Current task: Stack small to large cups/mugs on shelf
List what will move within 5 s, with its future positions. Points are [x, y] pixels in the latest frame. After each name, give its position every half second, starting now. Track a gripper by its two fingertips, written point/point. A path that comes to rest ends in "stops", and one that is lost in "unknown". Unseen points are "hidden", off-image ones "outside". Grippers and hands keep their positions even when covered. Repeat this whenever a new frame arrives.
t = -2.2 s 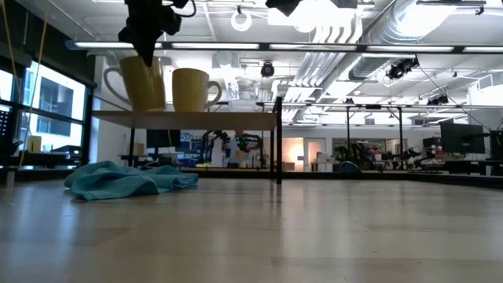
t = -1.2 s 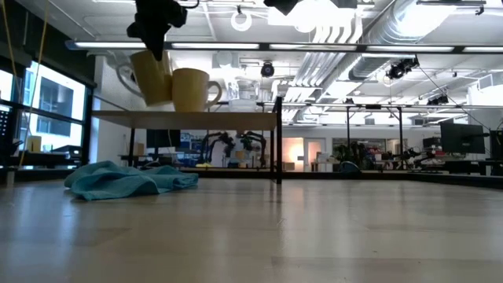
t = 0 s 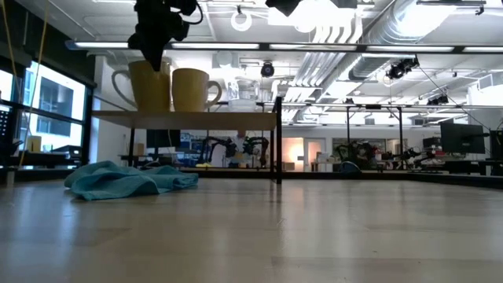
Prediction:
robot's left gripper: [154, 62]/[155, 61] [154, 62]/[155, 61] [154, 61]/[155, 60] [152, 62]/[156, 60] [149, 64]/[154, 62] [150, 64]/[156, 60] [146, 57]/[152, 54] [144, 48]/[150, 44] outside outside outside
robot's right gripper: outside/[269, 3] outside/[269, 1] outside/[269, 1] outside/[269, 1] outside/[270, 1] outside/[270, 1] outside/[270, 1] outside/[270, 1] outside/[268, 10] outside outside

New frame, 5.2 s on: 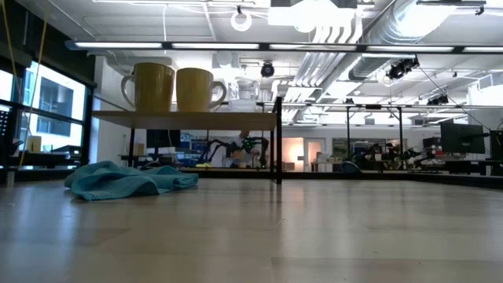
robot's left gripper: outside outside outside outside outside outside outside [135, 22]/[137, 10] [138, 48]/[141, 36] [144, 63]/[146, 54] [145, 82]/[148, 74]
robot's right gripper: outside outside outside outside outside outside outside outside outside outside/[362, 3] outside/[359, 12]

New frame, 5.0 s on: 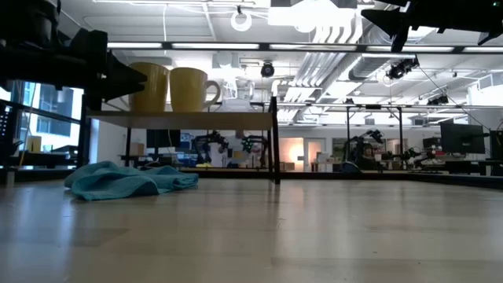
robot's left gripper: [145, 82]/[148, 74] [147, 79]/[149, 70] [146, 81]/[148, 74] [147, 69]/[149, 61] [149, 54]/[147, 42] [143, 75]/[137, 61] [136, 88]/[131, 76] [144, 49]/[142, 40] [137, 5]/outside outside [129, 16]/[121, 3]
robot's right gripper: outside/[359, 12] [362, 1]/[358, 17] [362, 1]/[358, 17] [362, 3]/[357, 19] [361, 4]/[357, 20] [360, 7]/[357, 22] [359, 11]/[357, 26] [358, 19]/[356, 34] [356, 23]/[355, 38] [351, 27]/[351, 41] [352, 24]/[351, 38]

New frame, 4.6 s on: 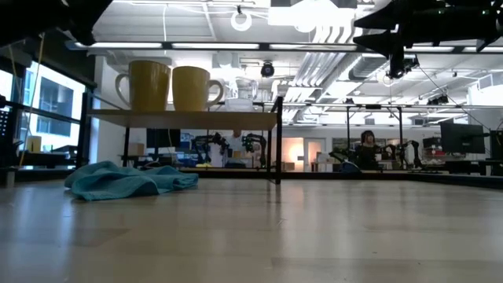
robot's left gripper: outside [130, 24]/[122, 11] [126, 54]/[115, 43] [122, 52]/[109, 39] [125, 54]/[114, 43] stops
robot's right gripper: [352, 25]/[351, 39] [352, 24]/[351, 38] [352, 24]/[351, 38] [354, 19]/[350, 33] [356, 14]/[350, 28] outside/[352, 7] outside outside outside outside/[400, 11] [417, 22]/[398, 37]

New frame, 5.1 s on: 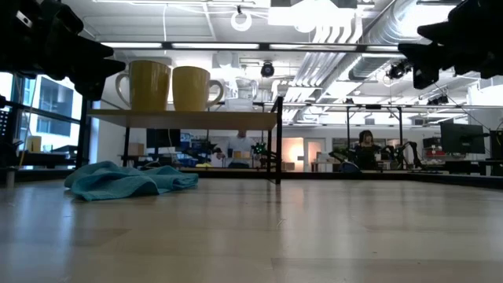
robot's right gripper: [416, 32]/[397, 47] [412, 55]/[395, 67] [413, 58]/[396, 67] [411, 59]/[395, 70] [397, 63]/[387, 76] [402, 66]/[390, 76] stops

